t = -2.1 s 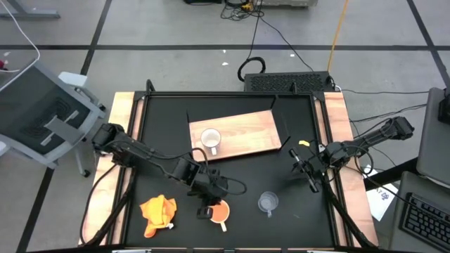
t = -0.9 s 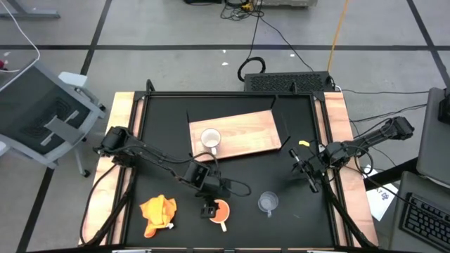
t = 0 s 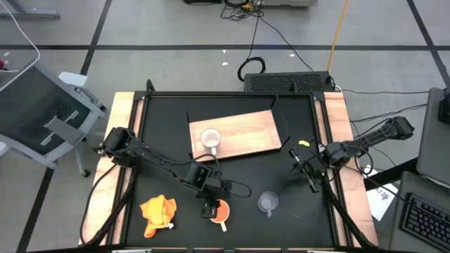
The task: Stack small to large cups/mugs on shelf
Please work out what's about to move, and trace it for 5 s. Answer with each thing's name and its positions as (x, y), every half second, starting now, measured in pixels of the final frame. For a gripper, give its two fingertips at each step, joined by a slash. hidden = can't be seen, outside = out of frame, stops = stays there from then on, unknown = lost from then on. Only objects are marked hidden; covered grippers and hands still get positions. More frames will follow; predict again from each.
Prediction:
orange mug: (219, 212) (219, 212) (219, 212) (219, 212) (219, 212) (219, 212) (220, 211) (223, 209) (229, 201) (233, 196) (237, 192)
left gripper: (207, 212)/(219, 205) (207, 210)/(219, 204) (207, 210)/(220, 204) (208, 210)/(220, 204) (209, 210)/(220, 205) (210, 209)/(217, 205) (211, 207)/(215, 205) (214, 204)/(216, 203) (219, 196)/(222, 195) (224, 191)/(227, 190) (229, 187)/(232, 185)

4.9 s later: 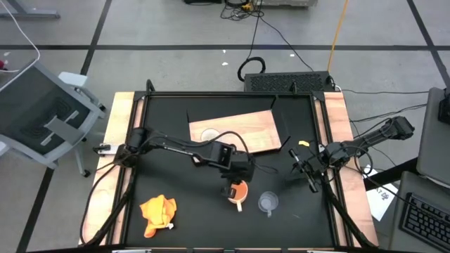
left gripper: (229, 188)/(231, 186) (231, 183)/(233, 182) (231, 183)/(234, 182) (232, 183)/(234, 182) (232, 183)/(235, 181) (232, 183)/(236, 181) (231, 184)/(242, 181) (232, 184)/(246, 179) (228, 178)/(240, 172) (222, 169)/(230, 162) (216, 161)/(220, 151)

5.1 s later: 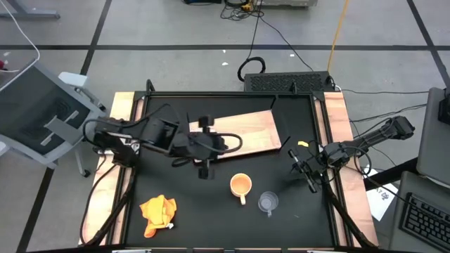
left gripper: (214, 159)/(218, 149) (215, 140)/(216, 135) (212, 138)/(212, 136) (201, 144)/(201, 141) (188, 142)/(188, 140) (184, 145)/(184, 143) (183, 148)/(183, 147) (184, 152)/(184, 150) stops
right gripper: (285, 179)/(286, 181) (285, 179)/(286, 181) (285, 179)/(286, 181) (285, 179)/(286, 181) (285, 179)/(286, 181) (285, 179)/(286, 181) (284, 179)/(286, 181) (283, 179)/(285, 181) (265, 170)/(266, 172) (250, 170)/(252, 172) (243, 170)/(245, 172)

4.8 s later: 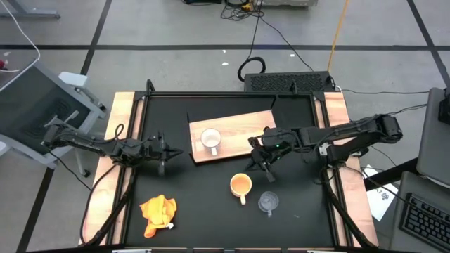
right gripper: (244, 169)/(245, 171) (241, 171)/(243, 173) (240, 174)/(245, 175) (237, 173)/(250, 177) (238, 173)/(251, 176) (240, 172)/(253, 176) (240, 175)/(253, 178) (240, 180)/(253, 183) (240, 183)/(252, 186) stops

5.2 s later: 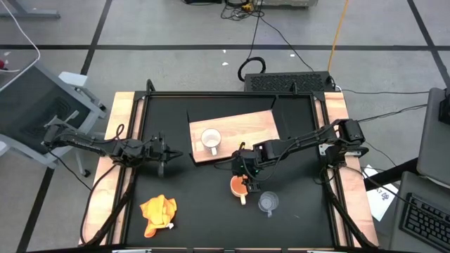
orange mug: (241, 186) (242, 188) (243, 186) (242, 179) (244, 173) (248, 165) (249, 158) (246, 153) (243, 146) (243, 142) (245, 141)
right gripper: (242, 183)/(252, 186) (245, 184)/(251, 186) (247, 181)/(251, 183) (249, 174)/(252, 175) (252, 167)/(255, 169) (257, 159)/(260, 160) (257, 152)/(260, 153) (252, 147)/(255, 149) (247, 143)/(250, 144) (247, 139)/(250, 140) (249, 137)/(252, 139)

